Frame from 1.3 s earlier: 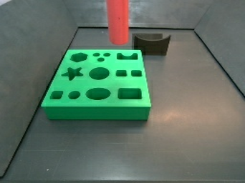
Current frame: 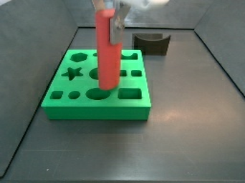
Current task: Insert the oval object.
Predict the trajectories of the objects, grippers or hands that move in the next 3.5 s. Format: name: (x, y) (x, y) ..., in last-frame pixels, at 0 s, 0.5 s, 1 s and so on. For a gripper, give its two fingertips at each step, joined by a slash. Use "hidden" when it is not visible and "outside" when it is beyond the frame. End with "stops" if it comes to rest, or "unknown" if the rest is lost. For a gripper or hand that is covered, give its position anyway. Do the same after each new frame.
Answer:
red oval peg: (109, 50) (109, 49) (108, 53) (102, 58) (97, 61) (92, 63) (96, 69) (100, 78)
gripper: (115, 39)/(103, 32) (111, 41)/(105, 32) (104, 44)/(106, 35) (97, 51)/(104, 42) (87, 54)/(95, 44) (81, 56)/(89, 46) (87, 63)/(93, 53) (95, 75)/(100, 65)

